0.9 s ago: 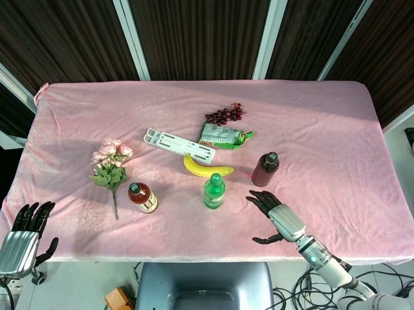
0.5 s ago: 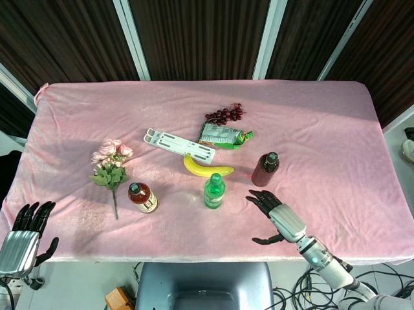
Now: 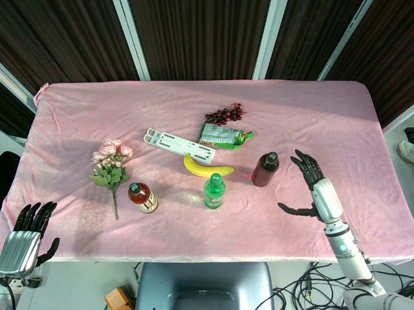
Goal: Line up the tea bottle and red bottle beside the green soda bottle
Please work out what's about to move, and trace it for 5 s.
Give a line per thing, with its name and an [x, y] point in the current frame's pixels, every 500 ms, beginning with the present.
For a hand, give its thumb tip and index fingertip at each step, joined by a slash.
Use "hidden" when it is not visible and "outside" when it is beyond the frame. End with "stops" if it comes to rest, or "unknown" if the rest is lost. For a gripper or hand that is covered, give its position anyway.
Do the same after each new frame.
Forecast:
dark red bottle: [265, 170] [265, 170] [265, 170] [264, 172] [258, 181] [243, 192] [241, 194] stops
left robot hand: [58, 238]/[56, 203] [59, 238]/[58, 203] [60, 237]/[59, 202] [60, 237]/[58, 202] [59, 237]/[57, 202] [59, 238]/[58, 203] [59, 238]/[58, 203] [59, 238]/[58, 203] [58, 237]/[56, 202] [87, 232]/[78, 193] [127, 212]/[121, 175]
right robot hand: [279, 204]/[291, 158] [289, 185]/[305, 145] [271, 183]/[283, 147] [257, 183]/[263, 153] [250, 185]/[255, 166] [235, 197]/[237, 179] [233, 199]/[234, 179] [236, 203]/[237, 172] [244, 206]/[246, 161] [284, 231]/[288, 182] [287, 245]/[286, 196]

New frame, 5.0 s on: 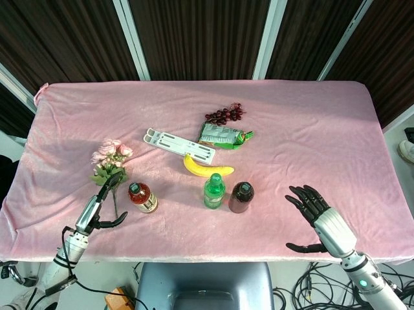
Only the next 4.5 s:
amber tea bottle with cream label: [143, 198] [143, 198] [146, 198] [146, 197] [160, 194] [176, 192] [182, 196] [181, 195] stops
left robot hand: [127, 212]/[121, 175] [140, 212]/[136, 174] [150, 209]/[152, 178] [151, 203]/[144, 181] [166, 202]/[168, 183] [183, 201]/[179, 177] [188, 205]/[186, 181] [186, 204]/[185, 170] [150, 203]/[147, 165] [43, 223]/[32, 187]
right robot hand: [287, 245]/[286, 196] [288, 247]/[287, 198] [289, 248]/[288, 199] [288, 251]/[285, 201] [287, 253]/[283, 204] [287, 254]/[282, 205] [288, 254]/[283, 205] [287, 255]/[283, 205] [288, 255]/[283, 206] [314, 230]/[318, 185]

